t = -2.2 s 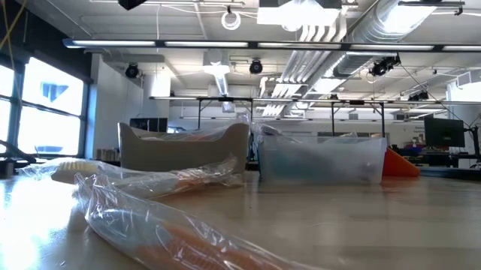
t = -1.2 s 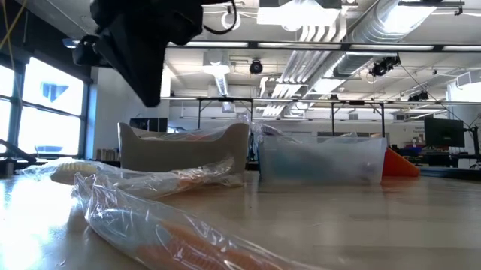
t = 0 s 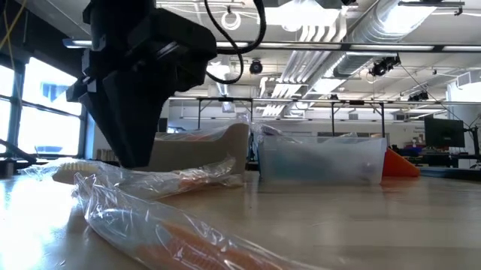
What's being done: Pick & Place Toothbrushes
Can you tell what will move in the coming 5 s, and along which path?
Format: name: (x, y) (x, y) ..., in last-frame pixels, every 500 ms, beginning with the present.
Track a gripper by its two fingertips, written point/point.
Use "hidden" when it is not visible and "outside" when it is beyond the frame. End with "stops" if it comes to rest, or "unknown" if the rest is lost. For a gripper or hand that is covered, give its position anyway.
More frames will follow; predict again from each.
wrapped orange and white toothbrush: (141, 177) (141, 178) (140, 180) (141, 180) (149, 174) (174, 100) (186, 98) (198, 97) (202, 114) (201, 133) (201, 134)
robot's left gripper: (129, 169)/(139, 168) (140, 171)/(151, 171) (135, 186)/(147, 186) (144, 186)/(145, 186) (153, 171)/(153, 171) (173, 102)/(173, 102) (187, 55)/(187, 55) (192, 78)/(192, 78) (198, 114)/(198, 114) (190, 131)/(190, 131) (190, 131)/(190, 132)
robot's right gripper: outside outside outside outside outside (332, 1)/(332, 1) (332, 8)/(332, 8) (330, 10)/(330, 11) (329, 17)/(329, 17) stops

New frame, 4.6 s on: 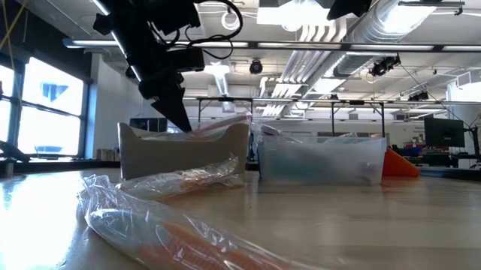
wrapped orange and white toothbrush: (182, 179) (182, 179) (182, 179) (182, 179) (182, 179) (182, 179) (182, 179) (182, 179) (180, 177) (177, 173) (174, 174)
robot's left gripper: (190, 131)/(190, 131) (190, 129)/(190, 131) (198, 92)/(200, 90) (211, 53)/(217, 42) (216, 16)/outside (212, 70)/(228, 55) (201, 129)/(221, 119) (187, 161)/(207, 155) (191, 180)/(212, 176) (196, 189)/(218, 184) (194, 189)/(214, 185)
robot's right gripper: (329, 19)/(329, 19) (329, 19)/(329, 19) (329, 19)/(329, 19) (332, 18)/(332, 18) (331, 9)/(331, 9) (330, 8)/(330, 8) (330, 8)/(330, 8) stops

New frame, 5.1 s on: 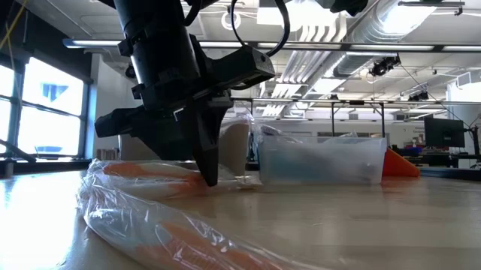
wrapped orange and white toothbrush: (173, 174) (172, 153) (168, 86) (175, 40) (184, 48) (183, 81) (189, 108) (191, 127) (190, 133) stops
robot's left gripper: (195, 189)/(211, 186) (207, 176)/(212, 174) (193, 123)/(196, 123) (193, 49)/(195, 48) (200, 59)/(202, 59) (197, 87)/(198, 88) (206, 113)/(207, 113) (206, 132)/(206, 132) (203, 137)/(203, 137) stops
robot's right gripper: (333, 10)/(333, 11) (333, 10)/(333, 10) (333, 10)/(333, 10) (333, 11)/(333, 11) (338, 15)/(338, 15) (341, 17)/(341, 17) (332, 12)/(332, 12) stops

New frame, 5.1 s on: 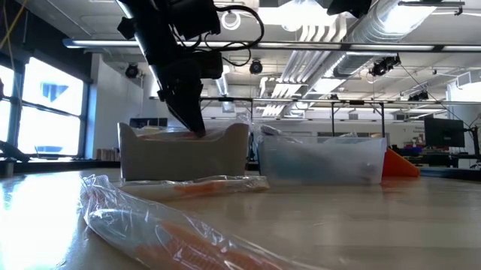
wrapped orange and white toothbrush: (179, 190) (179, 190) (179, 190) (179, 190) (179, 190) (179, 190) (179, 190) (179, 190) (178, 188) (171, 180) (165, 173)
robot's left gripper: (202, 138)/(203, 136) (209, 135)/(210, 133) (214, 119)/(216, 116) (233, 83)/(241, 74) (243, 74)/(252, 63) (238, 59)/(248, 39) (227, 45)/(240, 21) (203, 104)/(219, 90) (202, 171)/(220, 167) (216, 197)/(236, 193) (219, 199)/(223, 198)

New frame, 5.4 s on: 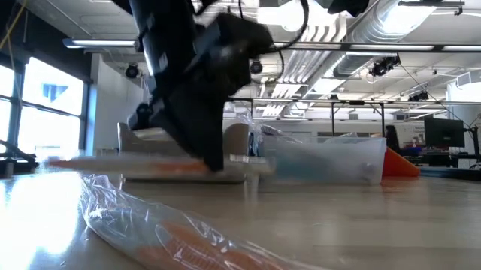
wrapped orange and white toothbrush: (160, 167) (143, 72) (175, 71) (192, 85) (199, 108) (198, 120) (197, 129) (197, 132) stops
robot's left gripper: (213, 179)/(215, 178) (192, 90)/(193, 88) (202, 71)/(203, 70) (209, 84)/(210, 83) (217, 103)/(217, 103) (215, 119)/(215, 119) (213, 122)/(214, 121) (214, 114)/(217, 110) (223, 81)/(224, 72) (227, 63)/(228, 52) (239, 23)/(239, 4)
robot's right gripper: (330, 12)/(330, 12) (332, 13)/(332, 14) (332, 13)/(332, 14) (332, 14)/(332, 14) (330, 13)/(330, 13) (329, 16)/(329, 16) (330, 16)/(330, 16) (330, 16)/(330, 16) (330, 14)/(330, 14) outside outside

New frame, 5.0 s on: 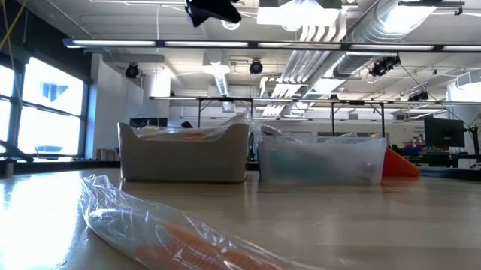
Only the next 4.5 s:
wrapped orange and white toothbrush: (207, 251) (207, 251) (207, 251) (207, 251) (207, 251) (244, 244) (282, 236) (298, 203) (325, 79) (323, 39)
robot's left gripper: (239, 23)/(239, 4) outside (226, 85)/(210, 60) (154, 182)/(95, 172) (147, 268)/outside outside outside (186, 210)/(183, 210) (283, 86)/(283, 85) (289, 52)/(290, 51)

